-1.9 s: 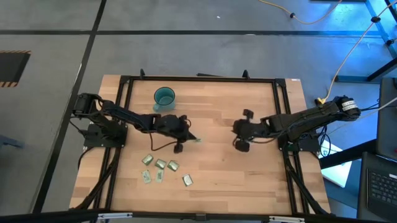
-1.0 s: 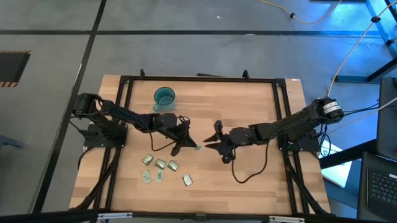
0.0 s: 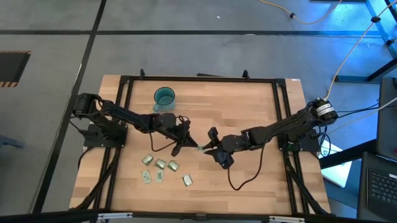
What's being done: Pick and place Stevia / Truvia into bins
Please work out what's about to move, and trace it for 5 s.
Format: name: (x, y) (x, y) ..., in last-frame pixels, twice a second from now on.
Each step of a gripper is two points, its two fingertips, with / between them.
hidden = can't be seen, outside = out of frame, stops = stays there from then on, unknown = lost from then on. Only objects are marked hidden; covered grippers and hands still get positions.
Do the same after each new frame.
robot's left gripper: (198, 146)/(198, 146) (198, 146)/(198, 146) (198, 143)/(198, 145) (192, 136)/(192, 139) (191, 135)/(191, 138) (191, 135)/(191, 138) (191, 135)/(191, 138) (190, 135)/(191, 137) (171, 130)/(171, 133) (159, 125)/(160, 127) (160, 126)/(161, 128)
robot's right gripper: (205, 153)/(203, 149) (203, 151)/(203, 150) (205, 151)/(205, 151) (227, 146)/(227, 146) (248, 137)/(248, 137) (249, 138)/(249, 138) (249, 136)/(249, 134) (248, 128)/(250, 125) stops

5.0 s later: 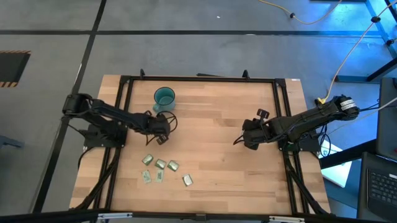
green and white sweetener packet: hidden hidden hidden (193, 147) (198, 156) (197, 162) stops
robot's left gripper: (160, 126)/(161, 128) (159, 126)/(160, 128) (164, 129)/(164, 129) (191, 149)/(191, 149) (199, 156)/(199, 156) (195, 165)/(195, 165) (195, 165)/(195, 165) (193, 167)/(193, 167) (193, 167)/(193, 167) (194, 166)/(194, 166) (196, 164)/(196, 164)
robot's right gripper: (248, 128)/(249, 125) (248, 128)/(249, 125) (247, 129)/(248, 126) (228, 134)/(228, 130) (214, 152)/(213, 149) (208, 161)/(206, 157) (201, 163)/(199, 160) stops

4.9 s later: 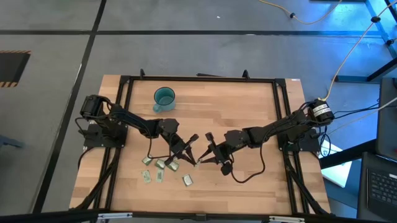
green and white sweetener packet: (198, 164) (198, 163) (204, 161) (226, 153) hidden hidden hidden hidden (246, 136) stops
robot's left gripper: (196, 164)/(196, 165) (196, 164)/(196, 164) (200, 159)/(197, 162) (197, 158)/(195, 161) (198, 153)/(196, 156) (196, 154)/(195, 157) (196, 154)/(195, 157) (196, 154)/(195, 157) (177, 149)/(176, 152) (151, 155)/(152, 158) (147, 157)/(148, 160)
robot's right gripper: (201, 163)/(199, 160) (200, 162)/(200, 161) (205, 161)/(205, 161) (227, 151)/(227, 151) (247, 136)/(247, 136) (248, 140)/(248, 140) (248, 139)/(249, 136) (251, 134)/(252, 131) (248, 133)/(249, 129) (244, 132)/(246, 129) (243, 132)/(245, 129)

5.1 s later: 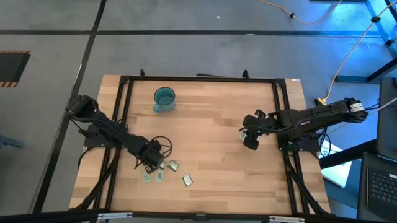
green and white sweetener packet: hidden hidden hidden (202, 149) (212, 142) (212, 134) (212, 126) stops
robot's left gripper: (146, 157)/(148, 160) (147, 158)/(148, 158) (174, 145)/(174, 145) (202, 146)/(202, 146) (211, 139)/(211, 139) (212, 132)/(212, 132) (211, 124)/(211, 125) (211, 125)/(211, 125) (211, 126)/(211, 126) (211, 126)/(211, 126) (210, 123)/(211, 125)
robot's right gripper: (244, 132)/(245, 129) (244, 132)/(245, 129) (235, 132)/(235, 128) (220, 145)/(218, 141) (216, 144)/(215, 139) (215, 135)/(216, 131) (215, 135)/(216, 131) (214, 133)/(215, 129) (213, 130)/(214, 126) stops

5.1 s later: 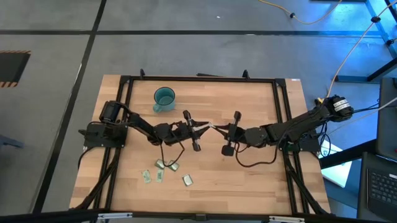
green and white sweetener packet: (212, 126) (214, 126) (234, 137) (247, 137) stops
robot's left gripper: (210, 122)/(211, 125) (209, 120)/(211, 125) (209, 120)/(211, 125) (214, 125)/(214, 130) (214, 127)/(214, 132) (214, 127)/(214, 131) (214, 128)/(214, 132) (210, 154)/(209, 158) (190, 166)/(188, 171) (188, 174)/(187, 179) (188, 176)/(187, 178)
robot's right gripper: (214, 128)/(214, 128) (218, 129)/(218, 128) (236, 142)/(236, 142) (250, 137)/(250, 136) (251, 140)/(252, 140) (251, 140)/(251, 140) (252, 137)/(253, 134) (248, 130)/(250, 127) stops

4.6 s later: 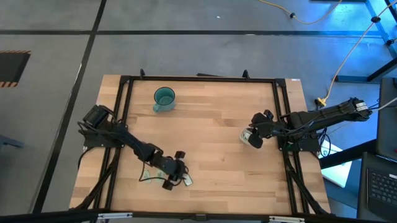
green and white sweetener packet: (187, 180) (188, 181) (189, 181) (197, 167) (210, 146) (214, 138) (213, 137) (214, 135) (214, 133) stops
robot's left gripper: (188, 175)/(186, 179) (188, 176)/(187, 179) (187, 177)/(186, 179) (195, 173)/(195, 173) (209, 143)/(209, 144) (212, 135)/(212, 135) (212, 134)/(212, 134) (211, 133)/(211, 133) stops
robot's right gripper: (247, 129)/(249, 126) (247, 129)/(249, 126) (247, 129)/(249, 126) (244, 129)/(246, 126) (232, 129)/(233, 126) (221, 138)/(222, 135) (218, 138)/(219, 135) (217, 136)/(218, 133) stops

